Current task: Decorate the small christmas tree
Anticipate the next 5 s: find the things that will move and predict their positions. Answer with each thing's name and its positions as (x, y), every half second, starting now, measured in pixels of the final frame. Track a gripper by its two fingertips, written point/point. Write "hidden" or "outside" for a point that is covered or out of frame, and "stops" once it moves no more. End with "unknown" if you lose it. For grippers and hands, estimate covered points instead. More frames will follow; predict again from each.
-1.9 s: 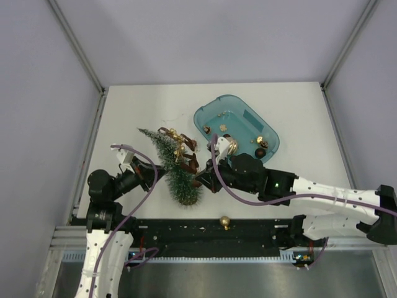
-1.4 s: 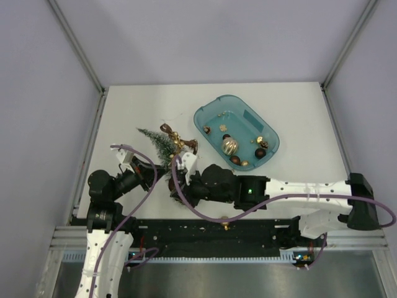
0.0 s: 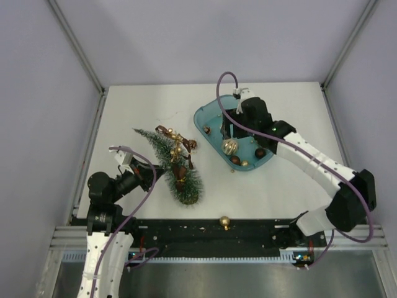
copper brown bauble: (235, 160) (235, 160) (237, 161) (236, 151) (225, 154) (207, 172) (199, 168) (196, 168) (199, 169) (197, 172) (195, 171)
robot's right gripper: (222, 130)/(238, 127) (232, 152)/(247, 150) (231, 161)/(241, 160) (233, 154)/(243, 153) (224, 148)/(231, 145) (203, 173)/(206, 169) (197, 168)/(198, 163) (194, 168)/(195, 164) (198, 168)/(199, 164) (196, 171)/(197, 168) (194, 170)/(194, 168)

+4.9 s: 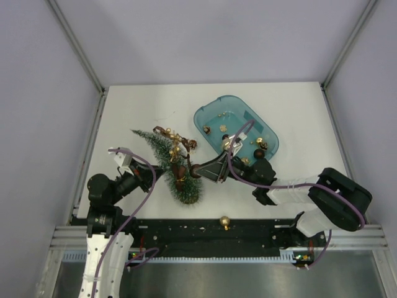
copper brown bauble: (195, 171) (194, 173) (194, 172) (194, 174) (195, 171) (198, 170) (199, 170) (197, 169) (197, 165) (195, 164) (193, 162)
robot's right gripper: (194, 170)/(195, 167) (192, 172)/(192, 169) (196, 168)/(197, 164) (196, 177)/(196, 173) (193, 169)/(194, 163) (198, 168)/(200, 163) (196, 170)/(198, 165) (195, 168)/(197, 163) (196, 165)/(198, 160) (194, 163)/(194, 159) (191, 162)/(192, 159)

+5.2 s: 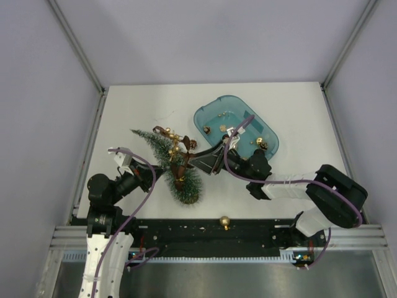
copper brown bauble: (191, 160) (193, 164) (196, 167) (198, 172) (196, 170) (194, 165) (195, 165) (197, 172) (195, 171) (195, 168) (195, 165)
robot's right gripper: (189, 159)/(190, 156) (191, 162)/(193, 159) (194, 164)/(196, 161) (198, 172)/(200, 169) (193, 167)/(194, 162) (193, 163)/(194, 159) (192, 164)/(194, 160) (196, 171)/(198, 168) (194, 173)/(195, 169) (192, 169)/(193, 165) (194, 163)/(196, 160)

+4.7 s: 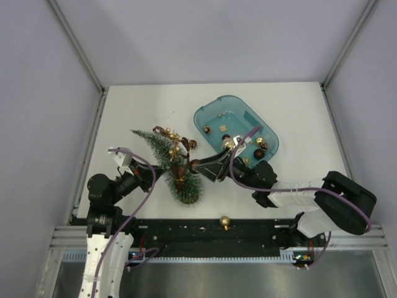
copper brown bauble: (195, 166) (195, 164) (196, 163) (196, 165) (201, 178) (203, 212) (185, 254) (149, 282) (119, 291) hidden (86, 269)
robot's right gripper: (194, 165)/(195, 161) (194, 162)/(196, 159) (194, 161)/(197, 158) (194, 161)/(197, 160) (194, 165)/(197, 164) (195, 166)/(197, 166) (205, 142)/(211, 141) (232, 129)/(243, 130) (257, 139)/(264, 140) (256, 138)/(263, 139) (254, 135)/(256, 135)

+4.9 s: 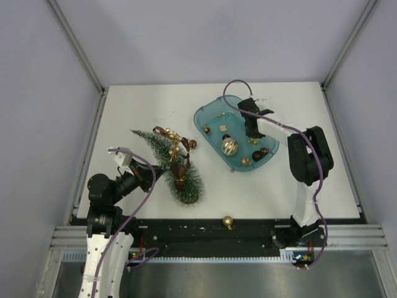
small shiny gold bauble: (255, 140) (249, 131) (230, 143) (220, 153) (210, 162) (202, 170) (202, 171) (202, 173) (203, 171) (200, 163) (199, 160)
robot's right gripper: (256, 136)/(258, 136) (249, 127)/(251, 127) (229, 137)/(231, 137) (206, 159)/(208, 159) (202, 164)/(204, 164) (200, 162)/(202, 162) (200, 161)/(201, 160) (200, 167)/(202, 166) (201, 165)/(202, 164) (198, 155)/(200, 154) (197, 154)/(198, 153)

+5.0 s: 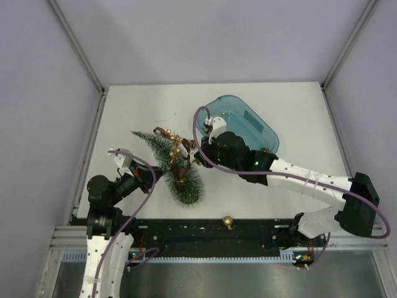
small shiny gold bauble: (198, 160) (203, 169) (204, 171) (204, 172) (203, 165) (201, 165) (201, 166) (203, 173) hidden hidden (210, 178)
robot's left gripper: (165, 168)/(166, 168) (165, 168)/(166, 168) (165, 168)/(166, 168) (165, 168)/(166, 168) (165, 168)/(166, 168) (166, 168)/(166, 169) (166, 168)/(166, 169) (166, 168)/(166, 169) (166, 168)/(166, 169) (166, 168)/(166, 169) (160, 165)/(170, 175)
robot's right gripper: (197, 154)/(198, 153) (201, 162)/(203, 161) (200, 167)/(202, 166) (201, 165)/(203, 164) (201, 156)/(202, 155) (198, 156)/(199, 155) (199, 160)/(200, 159) (202, 169)/(204, 168) (198, 171)/(203, 168) (202, 170)/(208, 167) (211, 162)/(223, 159)

